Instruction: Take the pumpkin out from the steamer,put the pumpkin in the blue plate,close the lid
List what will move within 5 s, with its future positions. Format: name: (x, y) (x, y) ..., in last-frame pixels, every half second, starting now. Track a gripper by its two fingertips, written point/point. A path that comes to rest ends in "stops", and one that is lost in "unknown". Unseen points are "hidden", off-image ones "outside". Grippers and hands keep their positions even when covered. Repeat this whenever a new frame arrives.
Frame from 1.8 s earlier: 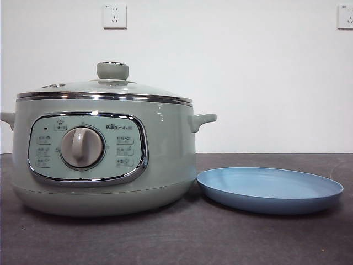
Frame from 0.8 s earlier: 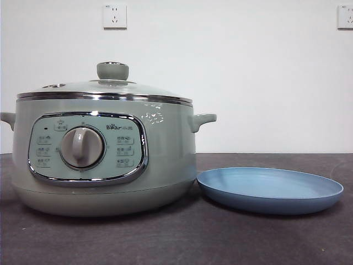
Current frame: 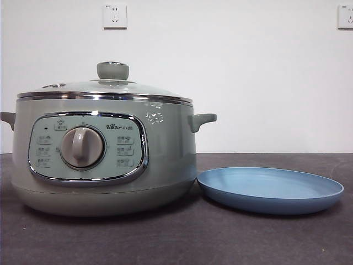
glass steamer lid: (105, 87) (105, 87) (105, 87) (105, 87) (105, 87) (105, 86) (104, 83) (78, 21) hidden hidden hidden
left gripper: outside outside (59, 20)/(81, 2) (95, 39)/(124, 23) (104, 71)/(133, 63) (104, 78)/(131, 75) (103, 74)/(128, 72) (76, 12)/(100, 10) outside outside outside
right gripper: outside outside (336, 0)/(348, 12) (336, 0)/(348, 12) (336, 0)/(348, 12) (336, 0)/(348, 12) (335, 0)/(347, 11) (306, 0)/(322, 4) (202, 0)/(237, 23) (105, 37)/(157, 63) (83, 100)/(135, 114)

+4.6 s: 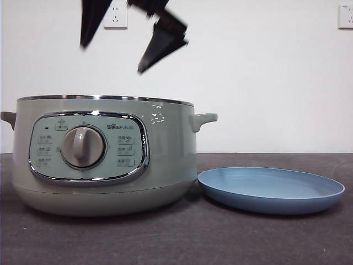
glass steamer lid: hidden hidden hidden hidden hidden hidden hidden hidden (60, 11) (82, 52) (101, 83)
orange pumpkin: hidden hidden hidden (239, 39) (300, 89) (283, 144) (276, 172) (280, 174) stops
right gripper: (83, 47)/(140, 72) (83, 115)/(134, 126) (114, 94)/(163, 98) (212, 39)/(264, 32) (271, 93)/(323, 81) (256, 145)/(305, 137) (248, 172)/(298, 164) (250, 148)/(302, 146) (264, 61)/(317, 72) (277, 21)/(330, 37) (282, 8)/(336, 26)

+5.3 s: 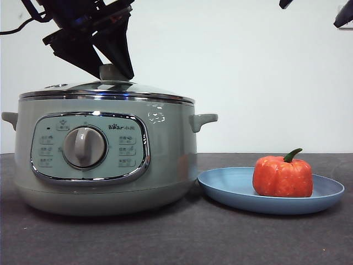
left gripper: (106, 79)/(132, 78) (99, 82)/(133, 76) outside outside outside outside outside outside outside outside outside
right gripper: (282, 8)/(336, 27) (286, 11)/(340, 29) (289, 5)/(317, 15) (294, 1)/(310, 14) (307, 0)/(318, 22) (309, 0)/(320, 23) stops

